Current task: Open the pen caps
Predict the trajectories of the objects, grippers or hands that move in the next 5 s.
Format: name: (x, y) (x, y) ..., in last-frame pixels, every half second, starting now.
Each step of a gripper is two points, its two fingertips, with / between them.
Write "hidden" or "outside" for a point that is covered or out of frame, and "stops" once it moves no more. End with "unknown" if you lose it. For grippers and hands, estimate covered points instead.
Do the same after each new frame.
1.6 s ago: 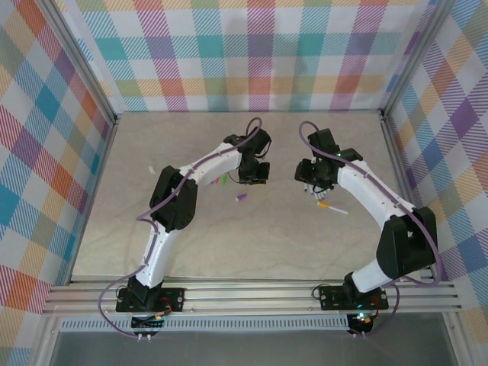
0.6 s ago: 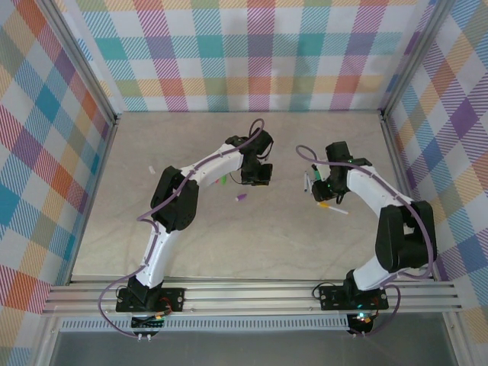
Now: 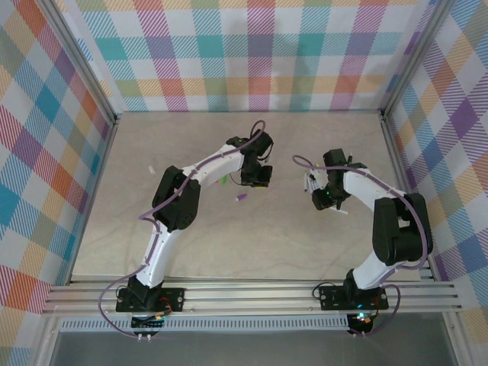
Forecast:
orange pen cap: hidden hidden hidden hidden hidden (288, 196) (275, 194) (269, 194) stops
white pen body: (336, 209) (336, 209) (336, 209) (326, 209) (310, 208) (294, 208) (282, 205) (279, 205) (277, 207) (274, 209) (273, 209)
robot's left gripper: (271, 184)/(271, 184) (270, 183)/(270, 183) (268, 181)/(268, 181) (266, 182)/(266, 182) (262, 186)/(262, 186) (255, 177)/(255, 177) (253, 180)/(260, 179) (267, 185)/(274, 183) (273, 197)/(282, 194) (273, 198)/(279, 196) (274, 197)/(276, 196)
robot's right gripper: (322, 203)/(331, 198) (324, 202)/(332, 198) (323, 203)/(330, 199) (319, 205)/(325, 202) (304, 197)/(305, 197) (291, 192)/(291, 192) (277, 183)/(277, 183) (295, 185)/(298, 185) (306, 193)/(309, 194) (307, 192)/(309, 192) (300, 197)/(302, 197)

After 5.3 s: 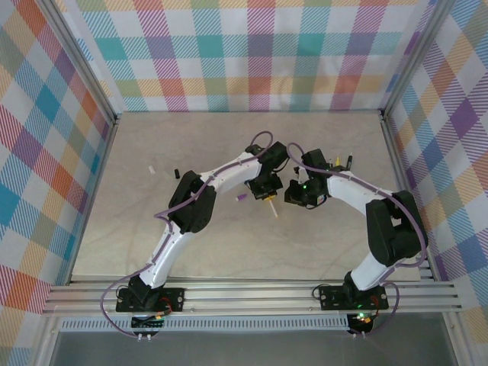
orange pen cap: (269, 196) (271, 194) (271, 193) (269, 192) (267, 192) (261, 187) (250, 157) (251, 169) (239, 172) (231, 177) (231, 177)
white pen body: (274, 207) (275, 204) (274, 204) (272, 202) (270, 203) (267, 204) (276, 221) (294, 191) stops
robot's left gripper: (275, 195)/(276, 194) (278, 191)/(279, 191) (278, 191)/(279, 191) (268, 190)/(278, 186) (274, 187)/(274, 187) (269, 188)/(271, 187) (255, 147)/(256, 146) (257, 165)/(259, 165) (245, 170)/(247, 170) (235, 175)/(241, 175) (230, 151)/(239, 151)
robot's right gripper: (288, 198)/(290, 199) (275, 202)/(283, 205) (275, 204)/(276, 204) (271, 201)/(271, 201) (269, 200)/(269, 200) (263, 200)/(263, 201) (271, 230)/(271, 230) (295, 191)/(296, 191) (299, 188)/(300, 188) (298, 188)/(307, 189) (292, 167)/(318, 170)

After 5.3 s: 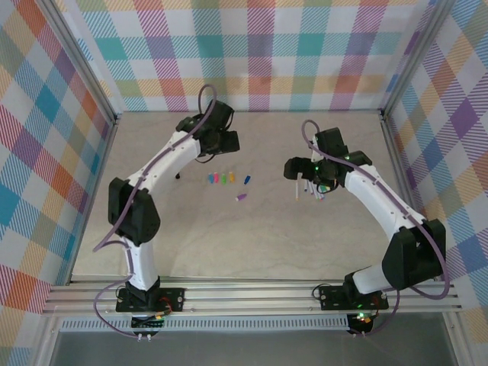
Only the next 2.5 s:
robot's left gripper: (216, 143)/(239, 142) (198, 152)/(226, 159) (143, 190)/(171, 187) (152, 182)/(179, 181) stops
robot's right gripper: (292, 170)/(317, 174) (295, 170)/(321, 173) (297, 176)/(323, 177) (313, 174)/(341, 172) (324, 178)/(351, 176) (326, 174)/(352, 174)

